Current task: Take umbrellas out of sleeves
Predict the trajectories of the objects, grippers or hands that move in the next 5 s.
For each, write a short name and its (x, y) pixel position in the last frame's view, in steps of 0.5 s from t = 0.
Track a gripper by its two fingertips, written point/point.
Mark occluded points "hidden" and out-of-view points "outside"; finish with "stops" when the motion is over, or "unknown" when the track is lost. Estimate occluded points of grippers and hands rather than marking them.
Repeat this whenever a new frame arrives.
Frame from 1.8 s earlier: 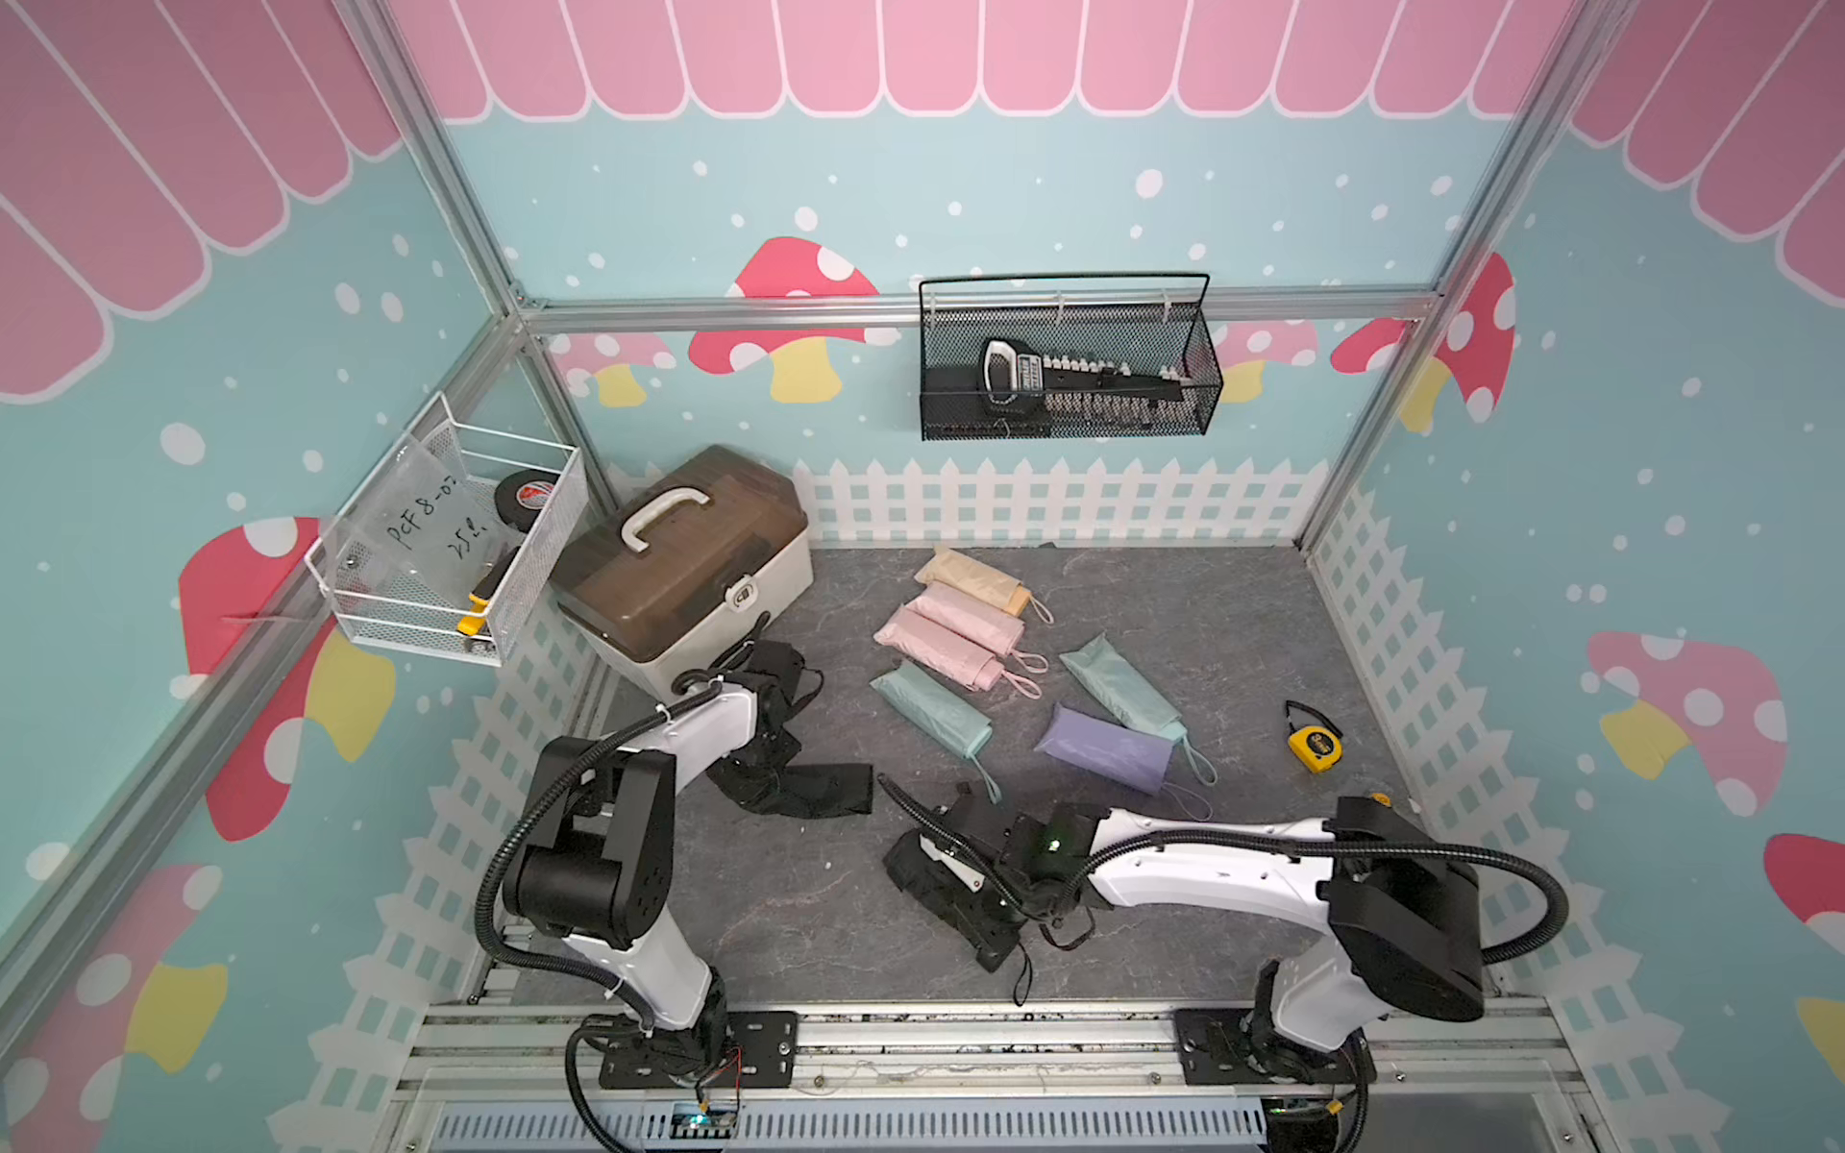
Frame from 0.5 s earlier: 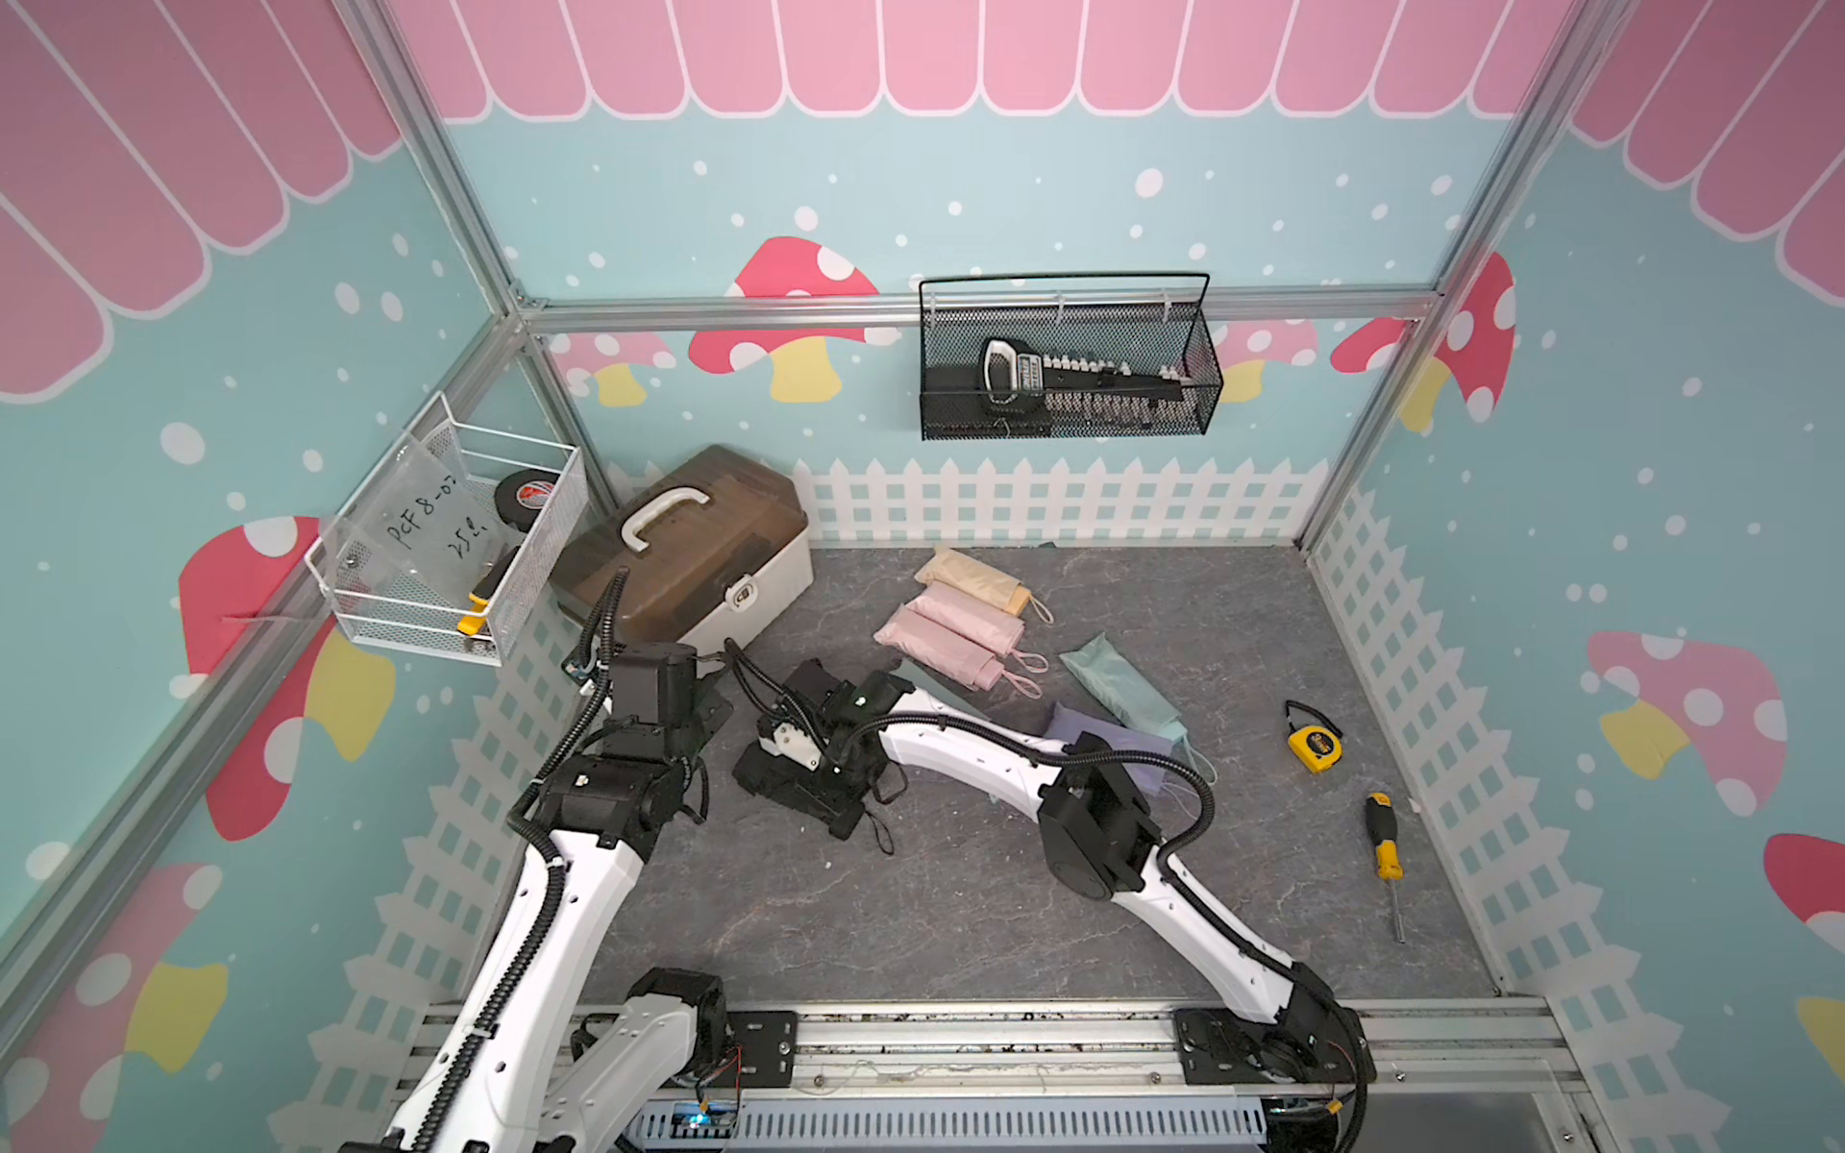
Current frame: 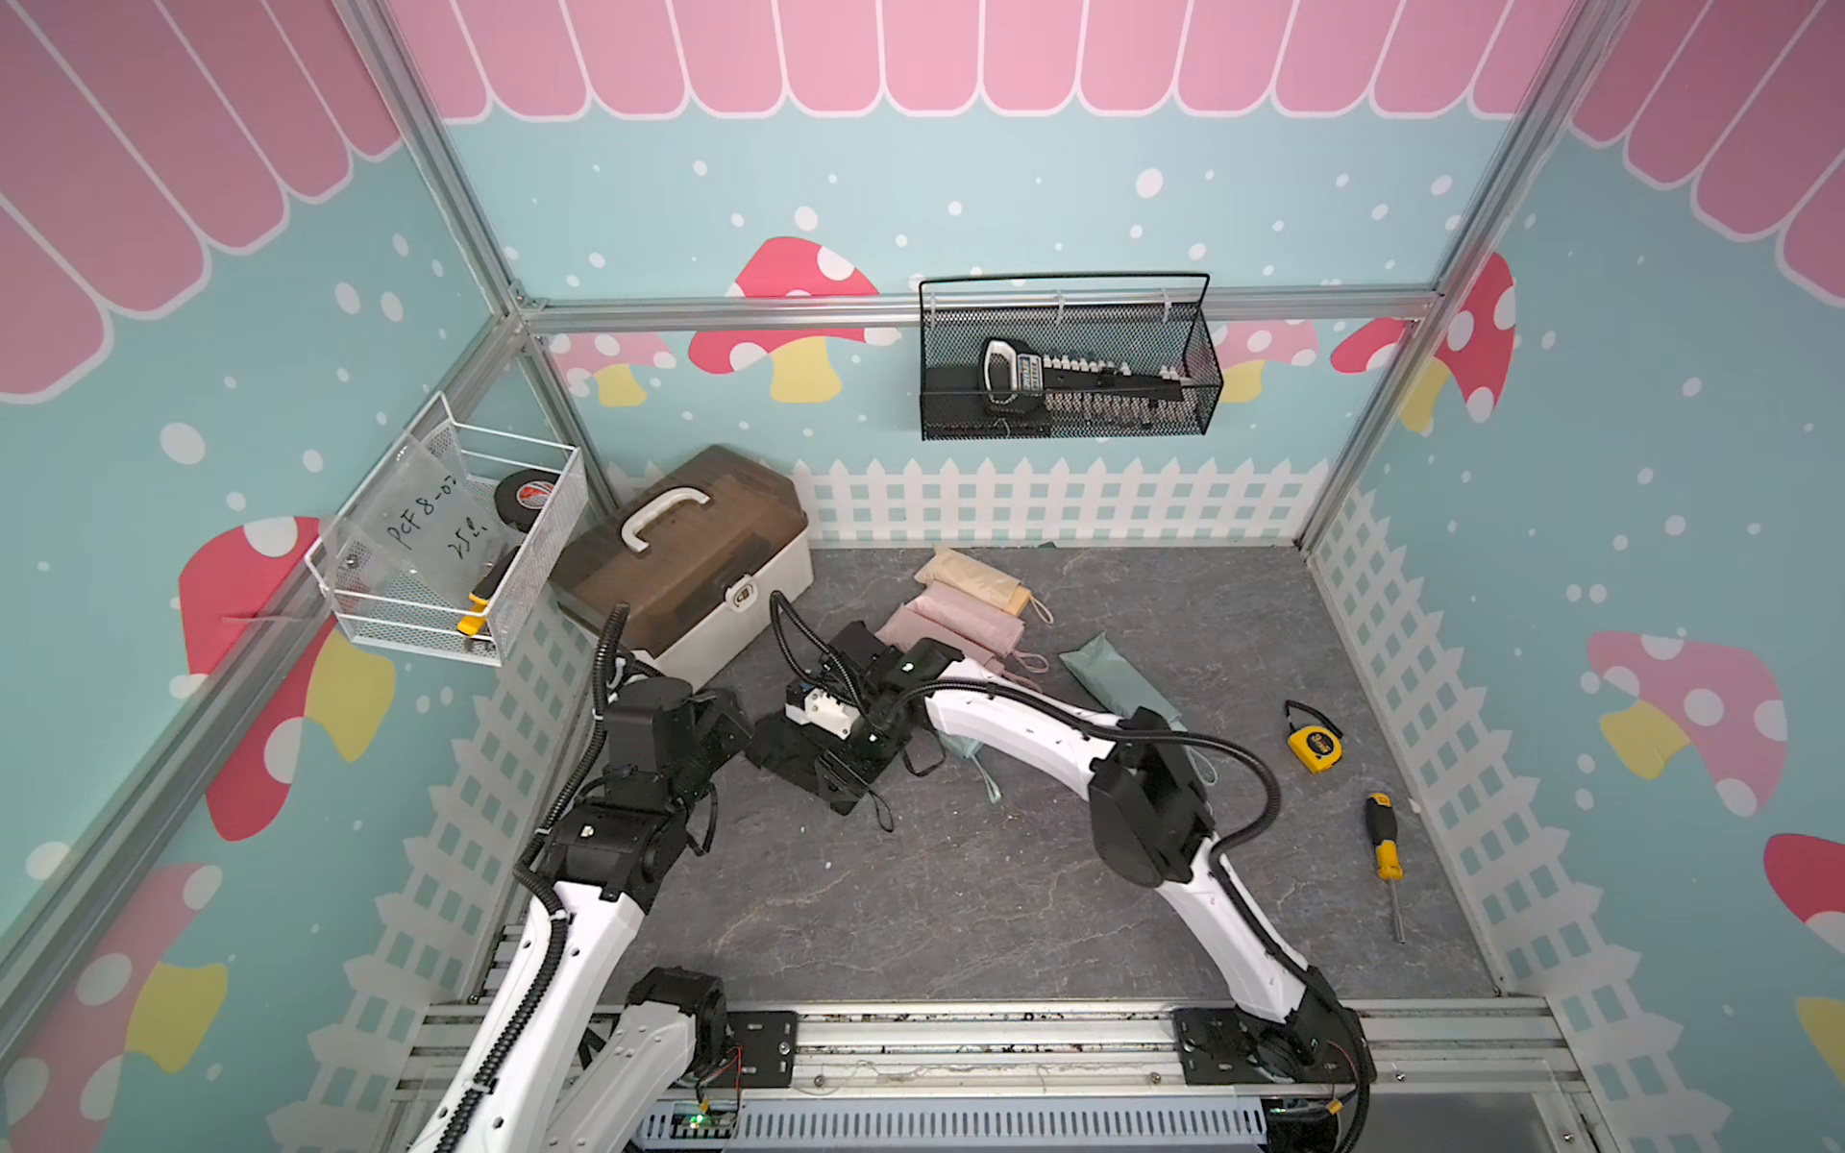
mint green sleeve: (934, 709) (934, 709) (934, 709) (934, 709) (1001, 781) (1033, 816) (1034, 824) stops
mint green folded umbrella: (937, 712) (937, 712) (937, 712) (937, 712) (1004, 784) (1036, 819) (1037, 827) stops
robot's left gripper: (709, 713)/(734, 691) (839, 717)/(866, 705) (858, 712)/(883, 701) (858, 718)/(883, 707) (877, 728)/(902, 718) (954, 764)/(979, 757) (970, 771)/(994, 764) (987, 779)/(991, 777) (984, 782)/(986, 781) stops
robot's right gripper: (825, 792)/(850, 763) (959, 779)/(992, 755) (931, 729)/(980, 691) (939, 735)/(974, 709) (1007, 810)/(1032, 794) (1060, 870)/(1087, 854) (1045, 870)/(1073, 855) (1033, 861)/(1062, 847) (1027, 858)/(1068, 837) (1053, 892)/(1095, 874) (1052, 936)/(1087, 920)

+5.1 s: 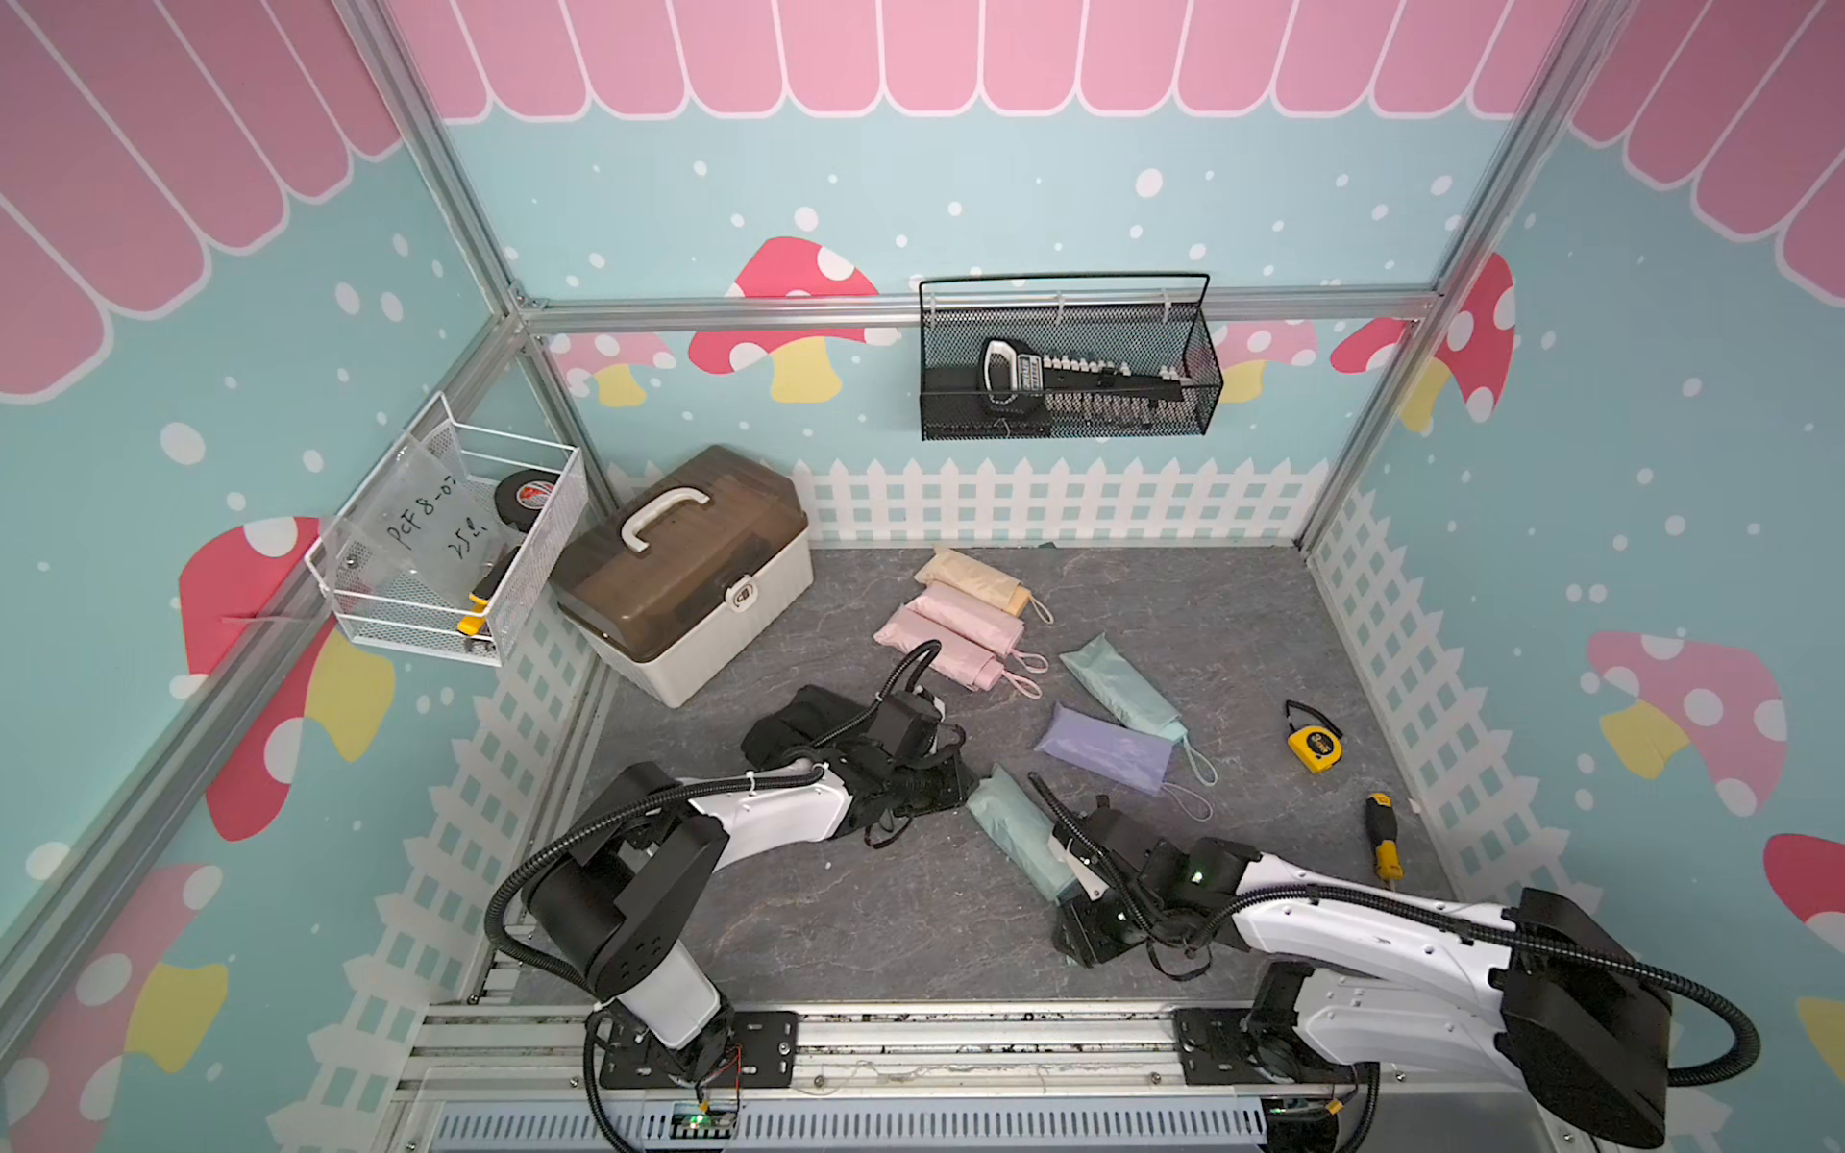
mint green sleeve: (1023, 830) (1020, 830) (1020, 833) (1020, 832) (1008, 829) (1002, 838) (1000, 847) (1000, 847) (997, 847) (986, 847) (964, 845)
robot's left gripper: (966, 786)/(978, 783) (948, 776)/(968, 771) (953, 799)/(974, 793) (969, 799)/(970, 798) (941, 776)/(944, 776) (901, 755)/(903, 755) (916, 818)/(943, 811) (935, 828)/(959, 818) (957, 824)/(962, 822) (943, 819)/(945, 819) (912, 813)/(914, 813)
robot's right gripper: (1056, 942)/(1086, 927) (1073, 927)/(1075, 926) (1085, 923)/(1086, 923) (1082, 924)/(1083, 923) (1102, 903)/(1104, 903) (1122, 900)/(1123, 900) (1117, 902)/(1119, 901) (1110, 905)/(1112, 904) (1108, 906)/(1110, 905) (1111, 901)/(1113, 900) (1139, 880)/(1141, 879)

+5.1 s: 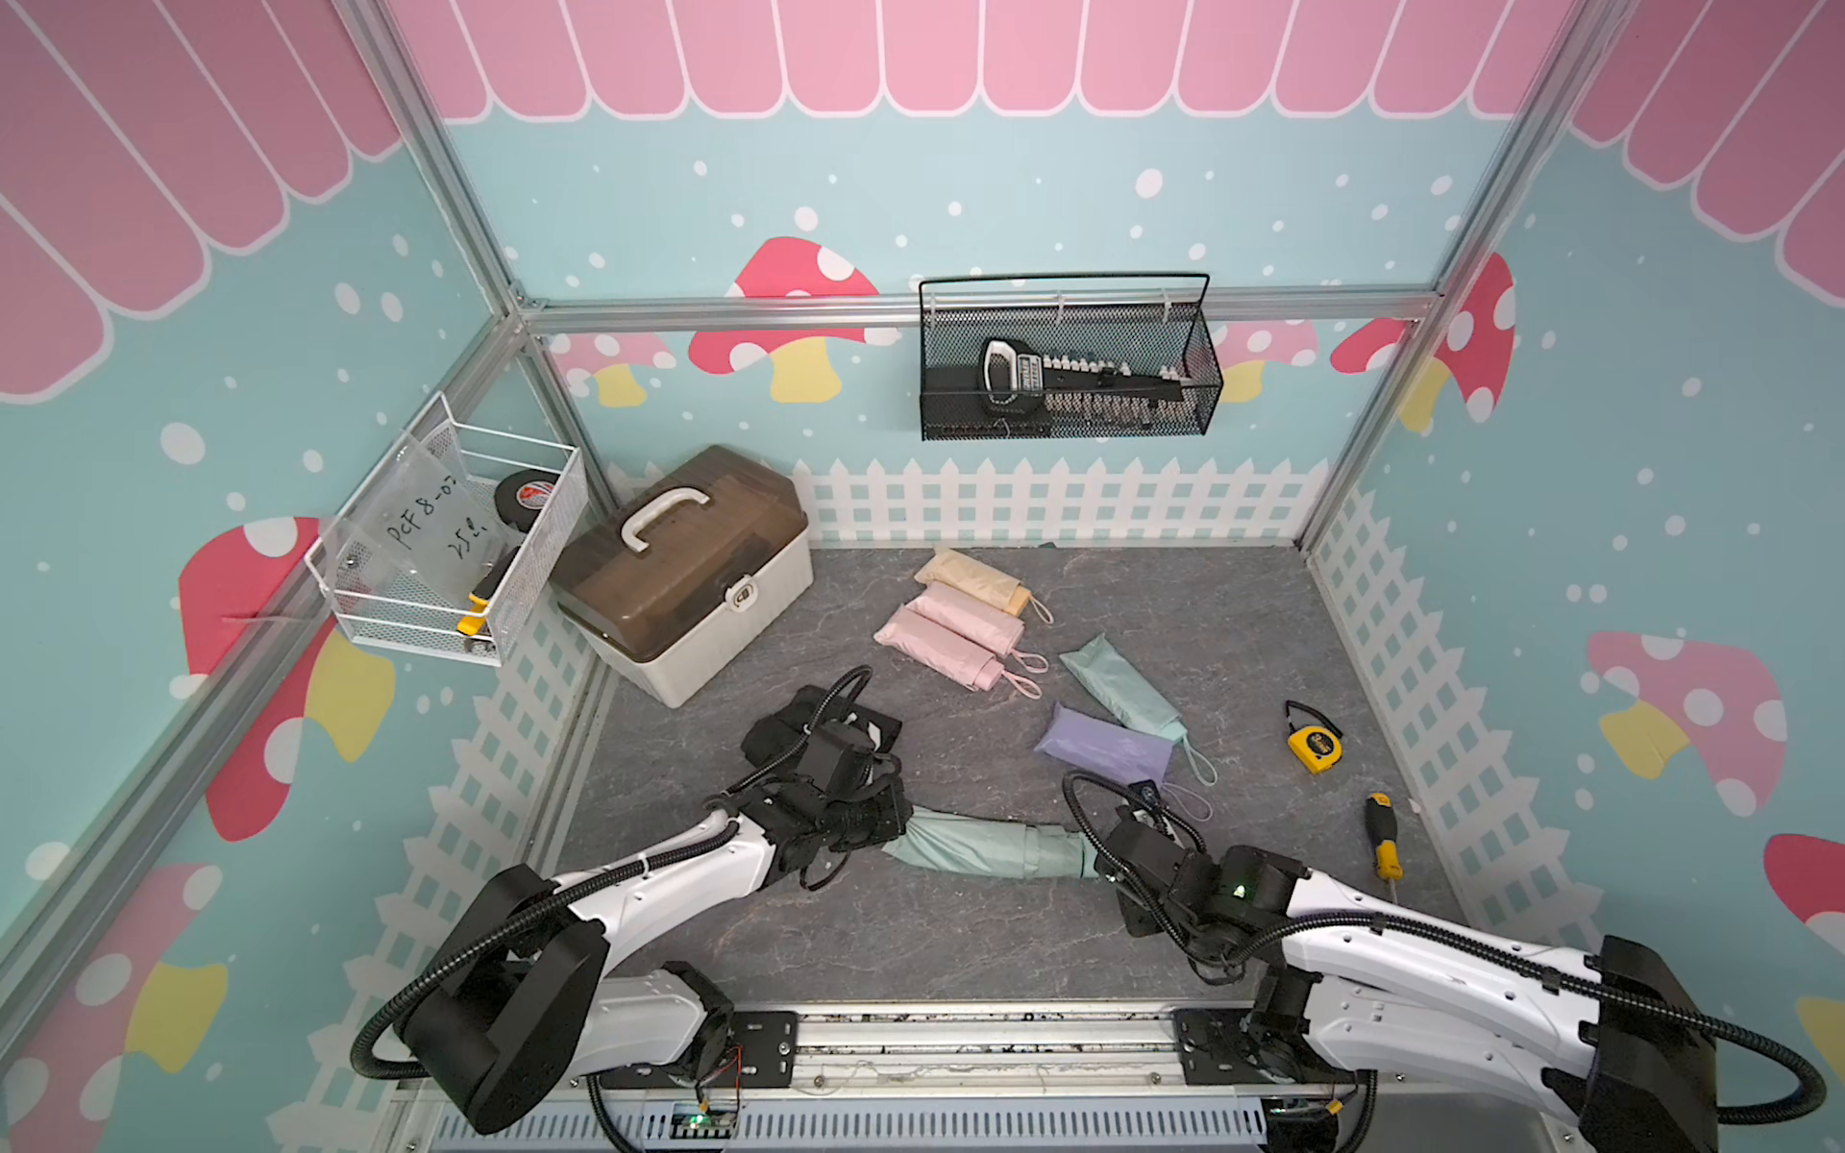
mint green sleeve: (957, 845) (917, 838) (878, 831) (828, 819) (773, 798) (773, 790) (773, 815) (776, 835) stops
robot's left gripper: (908, 811)/(911, 810) (894, 800)/(896, 800) (844, 785)/(847, 784) (761, 791)/(764, 789) (723, 777)/(726, 776) (750, 749)/(753, 748) (756, 792)/(759, 791) (753, 783)/(760, 780) (734, 766)/(766, 753) (773, 715)/(803, 703) (788, 716)/(816, 706)
robot's right gripper: (1143, 880)/(1145, 879) (1161, 871)/(1164, 870) (1129, 873)/(1176, 862) (1101, 858)/(1146, 843) (1089, 843)/(1133, 826) (1084, 831)/(1127, 813) (1085, 824)/(1127, 806) (1079, 830)/(1120, 812) (1075, 840)/(1119, 820) (1042, 862)/(1103, 819) (1039, 890)/(1092, 841)

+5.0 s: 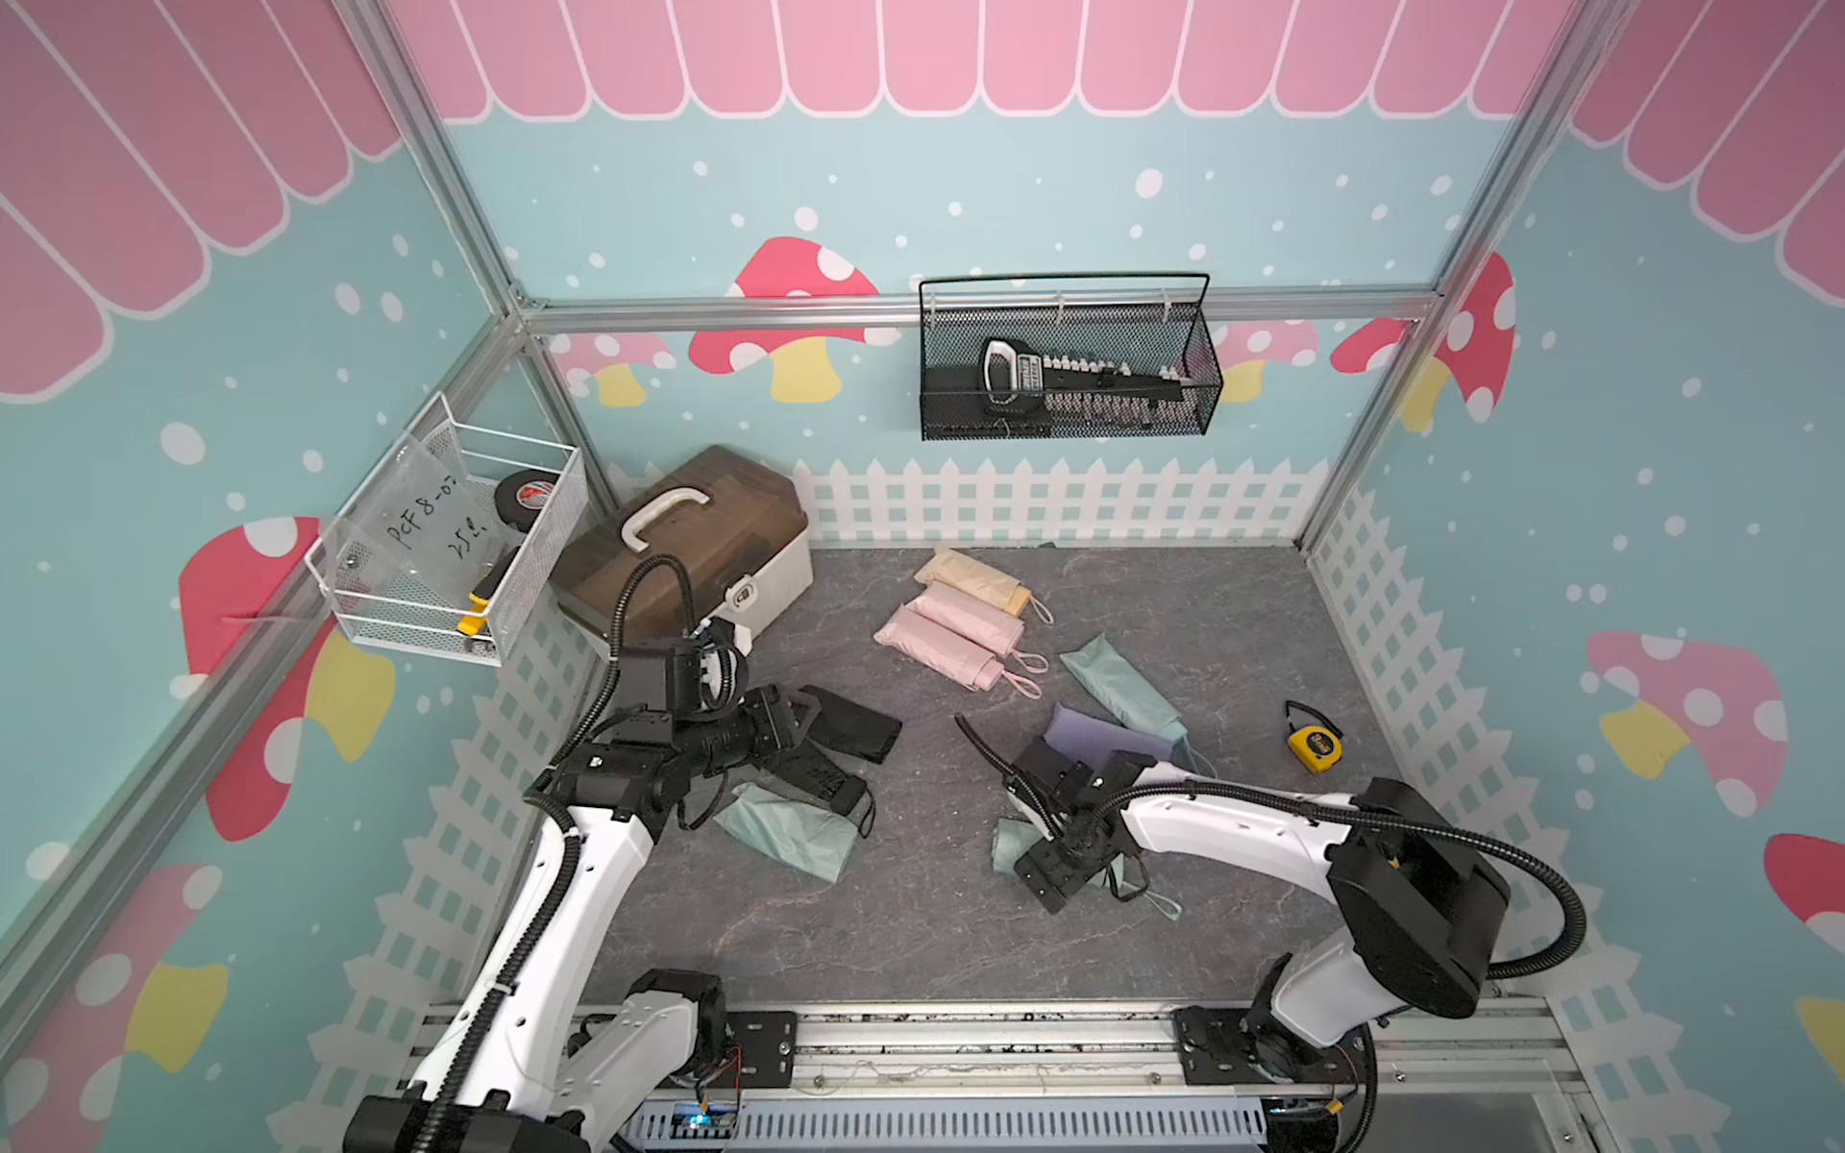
mint green folded umbrella: (1055, 859) (1003, 868) (914, 871) (781, 871) (760, 879) stops
robot's left gripper: (788, 716)/(816, 706) (775, 712)/(803, 701) (740, 670)/(768, 658) (718, 622)/(744, 614) (727, 628)/(752, 619) (731, 628)/(756, 617) (834, 655)/(864, 643) (958, 680)/(989, 671) (1018, 699)/(1049, 692) (1029, 717)/(1059, 711) (1025, 710)/(1056, 708)
robot's right gripper: (1039, 890)/(1092, 841) (1008, 891)/(1027, 868) (917, 886)/(936, 865) (795, 900)/(815, 879) (773, 904)/(800, 873) (788, 900)/(821, 860) (965, 830)/(1004, 802) (1109, 767)/(1155, 768) (1116, 760)/(1156, 769) (1123, 768)/(1163, 779) (1122, 707)/(1163, 721)

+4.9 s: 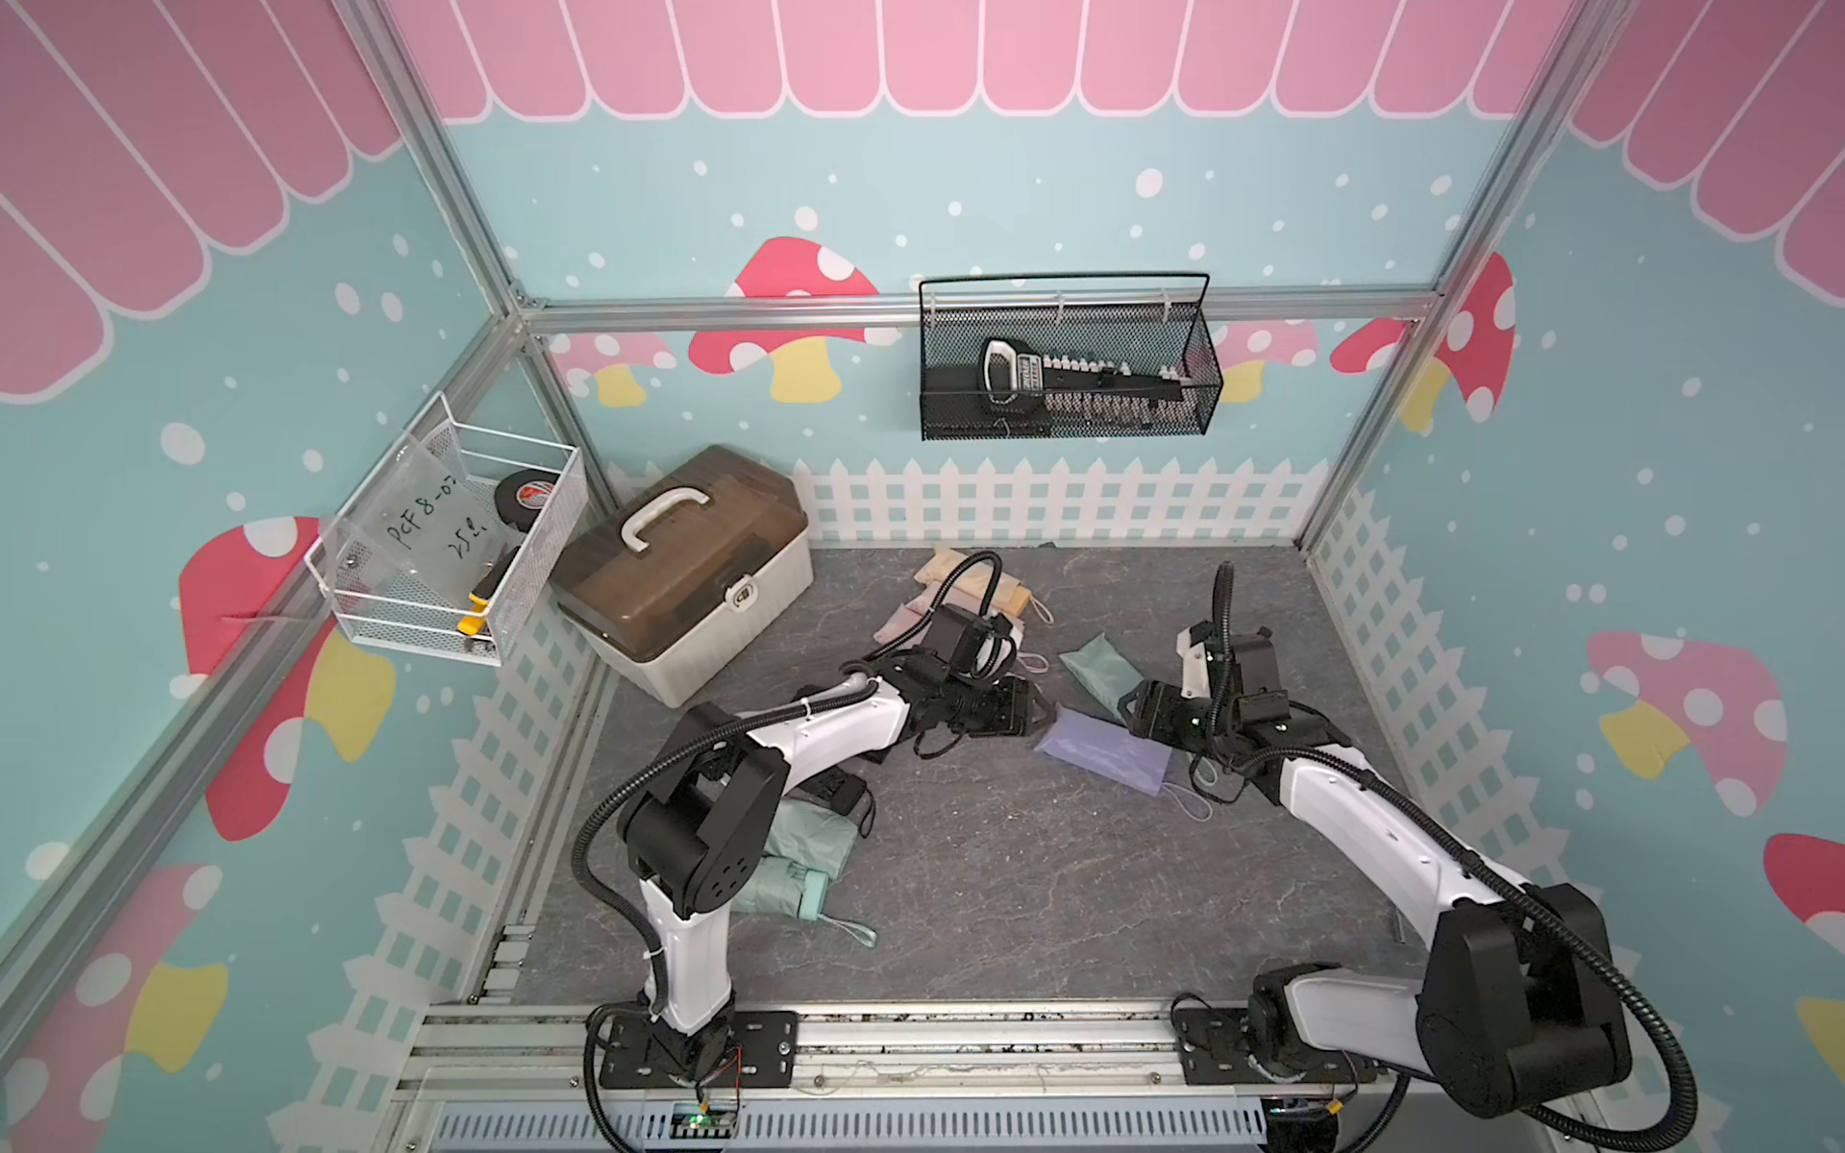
purple sleeve: (1104, 749) (1105, 749) (1108, 749) (1110, 749) (1109, 749) (1107, 749) (1083, 741) (1076, 738) stops
robot's left gripper: (1023, 718)/(1054, 716) (1029, 726)/(1061, 725) (1028, 738)/(1062, 735) (1025, 754)/(1058, 749) (1033, 745)/(1055, 740) (1048, 743)/(1049, 742) (1026, 733)/(1027, 733) (1017, 733)/(1018, 733) stops
robot's right gripper: (1121, 703)/(1162, 716) (1129, 733)/(1170, 746) (1132, 762)/(1174, 771) (1130, 790)/(1172, 800) (1134, 804)/(1176, 813) (1139, 810)/(1181, 821) (1171, 806)/(1210, 817) (1160, 785)/(1190, 793) (1157, 787)/(1186, 794) (1159, 769)/(1189, 777) (1171, 775)/(1191, 780)

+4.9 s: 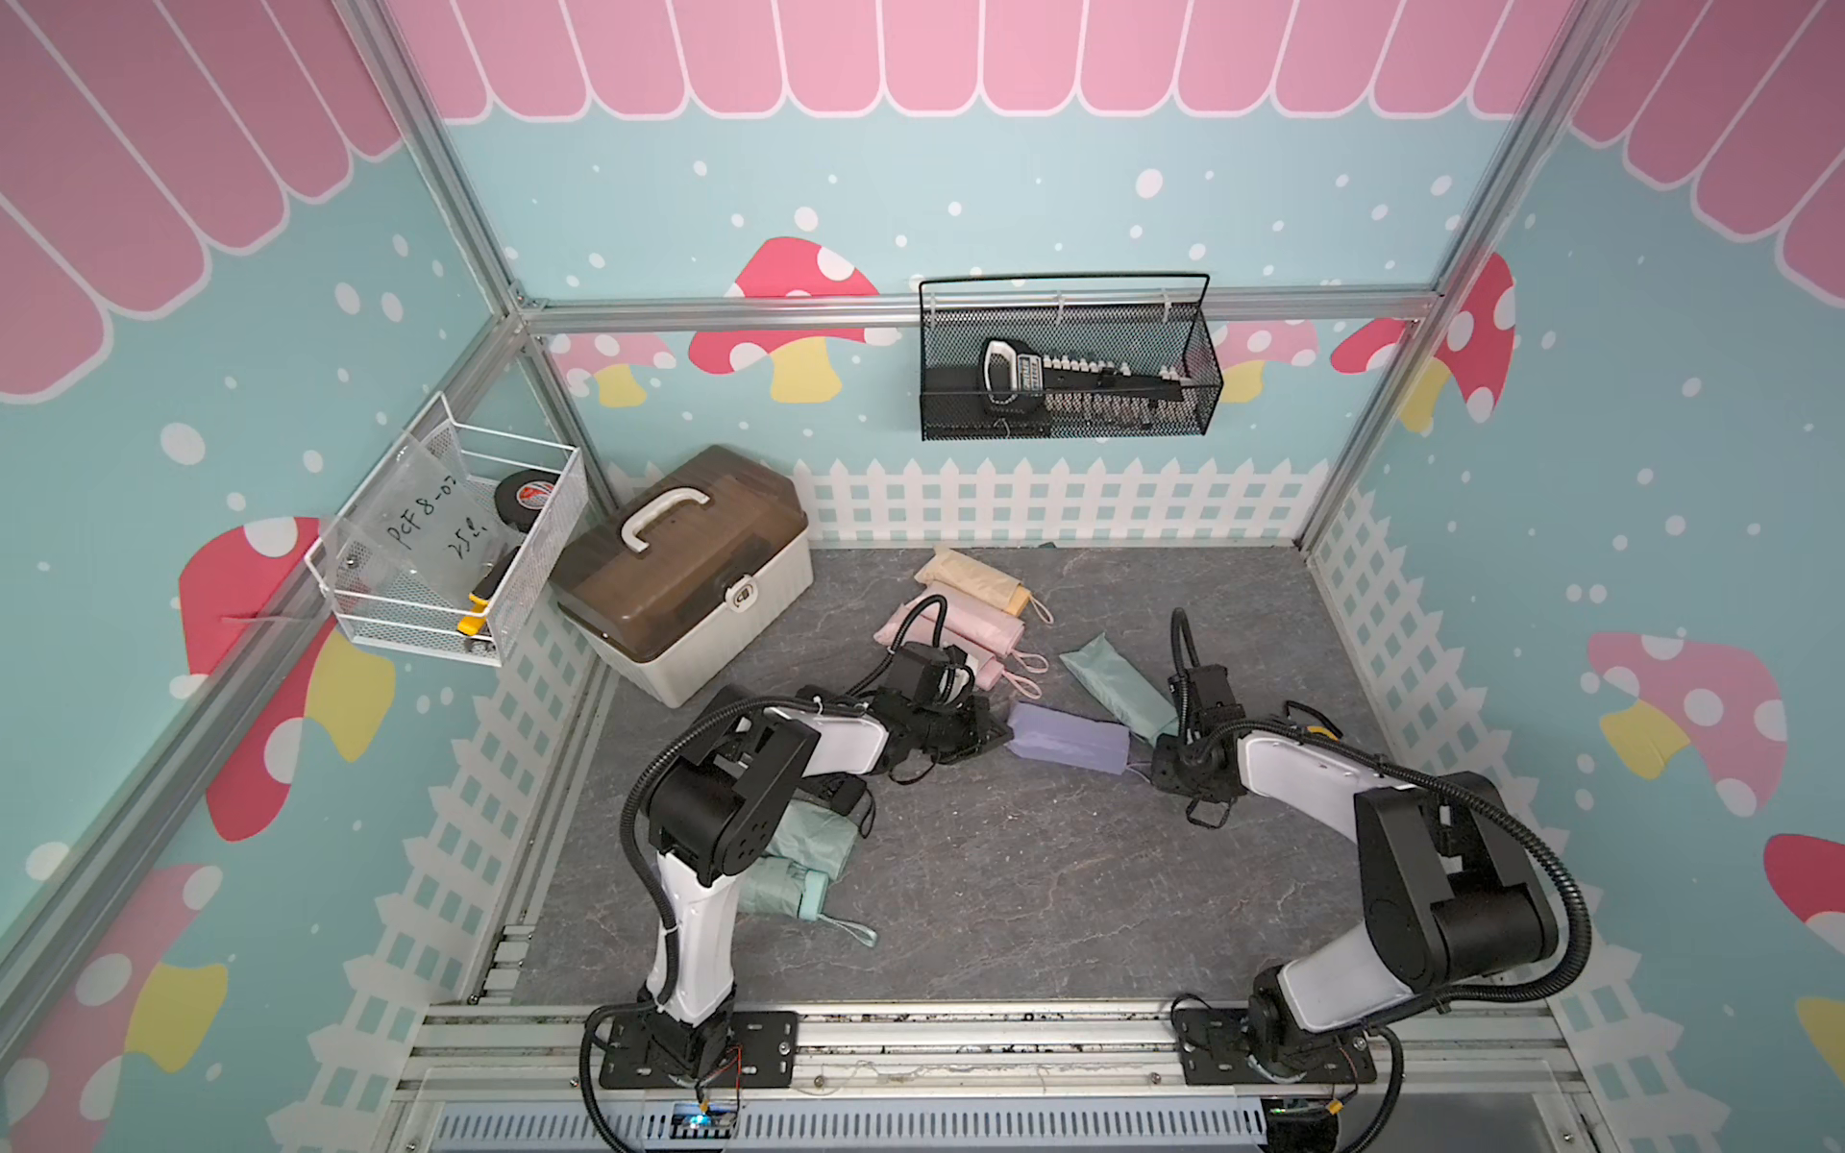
purple sleeve: (1070, 738) (1055, 738) (1045, 738) (1020, 725) (995, 716) (989, 715) (989, 724) (989, 724) (985, 723) (966, 721) (966, 721)
purple folded umbrella: (1078, 741) (1088, 748) (1106, 756) (1129, 765) (1142, 770) (1142, 770) (1141, 769) (1135, 766) (1107, 761) (1075, 763) (1075, 761)
robot's left gripper: (1010, 735)/(1011, 734) (994, 724)/(996, 724) (989, 720)/(991, 719) (965, 709)/(966, 708) (937, 704)/(938, 703) (924, 699)/(942, 686) (913, 672)/(934, 660) (913, 676)/(934, 664) (914, 676)/(934, 664) (913, 689)/(933, 677) (929, 699)/(950, 689)
robot's right gripper: (1167, 774)/(1190, 780) (1197, 787)/(1214, 792) (1223, 799)/(1237, 803) (1245, 800)/(1257, 804) (1247, 797)/(1262, 802) (1157, 775)/(1191, 781) (1149, 753)/(1204, 763) (1141, 761)/(1193, 774) (1107, 757)/(1157, 763) (1078, 760)/(1130, 763) (1113, 747)/(1169, 754)

